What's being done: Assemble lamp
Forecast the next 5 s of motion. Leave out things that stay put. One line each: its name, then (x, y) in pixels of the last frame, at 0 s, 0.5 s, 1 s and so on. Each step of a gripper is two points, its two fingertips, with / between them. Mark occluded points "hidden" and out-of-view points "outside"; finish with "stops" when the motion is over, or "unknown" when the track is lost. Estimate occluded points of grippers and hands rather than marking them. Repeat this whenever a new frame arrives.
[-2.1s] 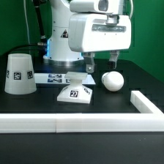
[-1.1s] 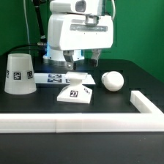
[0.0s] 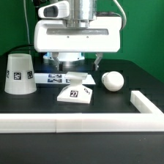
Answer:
white lamp base: (75, 90) (75, 90) (75, 90) (76, 90) (76, 90) (79, 91) (94, 98) (113, 104) (119, 106) (124, 108) (124, 108)
gripper: (63, 70)/(91, 70) (60, 72)/(88, 72) (62, 76)/(89, 76) (63, 82)/(89, 82) (66, 81)/(87, 81) (67, 82)/(88, 82) (79, 89)/(101, 88) (103, 96)/(126, 94) (115, 101)/(139, 99) (111, 101)/(142, 98) (105, 77)/(134, 75)

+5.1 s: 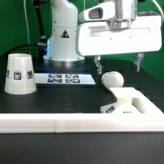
white light bulb: (113, 81) (113, 81) (113, 81) (113, 81) (113, 81) (113, 81) (113, 81) (112, 81) (112, 81) (111, 69) (110, 61)
gripper: (105, 74)/(133, 72) (99, 69)/(124, 68) (101, 71)/(124, 69) (105, 72)/(128, 70) (106, 72)/(129, 69) (102, 74)/(124, 71) (103, 79)/(125, 77) (101, 85)/(123, 83) (103, 85)/(120, 83) (101, 74)/(120, 72) (100, 61)/(121, 58)

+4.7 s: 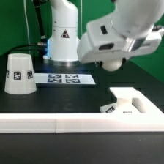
white light bulb: (111, 61) (109, 62) (107, 60) (104, 57) (110, 51) (117, 48) (121, 49) (128, 55) (130, 61) (130, 64) (130, 67)
gripper: (101, 66)/(121, 63) (99, 65)/(120, 61) (93, 56)/(116, 53) (93, 57)/(116, 55) (102, 42)/(127, 42) (106, 41)/(130, 41) (111, 42)/(134, 44) (120, 47)/(143, 48) (121, 52)/(144, 53) (121, 54)/(144, 55) (121, 59)/(143, 60)

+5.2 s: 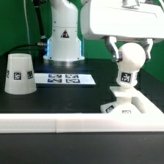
white lamp base: (124, 107) (122, 107) (122, 107) (122, 107) (121, 107) (120, 107) (121, 106) (121, 106) (121, 106) (122, 106) (127, 107)
white light bulb: (130, 69) (127, 70) (127, 70) (126, 70) (125, 70) (125, 70) (126, 69) (126, 69) (125, 69) (125, 69) (129, 69)
gripper: (120, 60)/(143, 61) (118, 60)/(140, 61) (117, 60)/(141, 62) (115, 51)/(142, 55) (115, 50)/(142, 53) (111, 55)/(138, 57) (114, 60)/(140, 57) (111, 63)/(137, 60) (114, 63)/(136, 60) (113, 62)/(138, 60) (116, 61)/(144, 61)

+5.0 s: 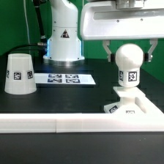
gripper: (116, 61)/(144, 61) (117, 62)/(143, 63) (119, 61)/(145, 62) (116, 63)/(151, 61) (117, 64)/(150, 60) (122, 65)/(145, 61) (127, 65)/(139, 61) (128, 66)/(136, 62) (127, 65)/(137, 62) (120, 65)/(144, 63) (116, 65)/(143, 64)

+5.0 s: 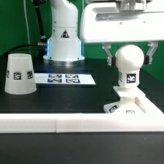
white light bulb: (129, 70) (130, 71) (130, 71) (131, 72) (132, 72) (133, 72) (133, 72) (133, 72) (133, 72) (132, 72) (131, 72)
gripper: (116, 65)/(143, 64) (115, 64)/(142, 65) (120, 64)/(141, 66) (121, 63)/(142, 67) (120, 65)/(152, 65) (118, 67)/(152, 63) (121, 67)/(150, 63) (128, 67)/(145, 63) (133, 67)/(143, 62) (132, 67)/(140, 63) (125, 67)/(142, 63)

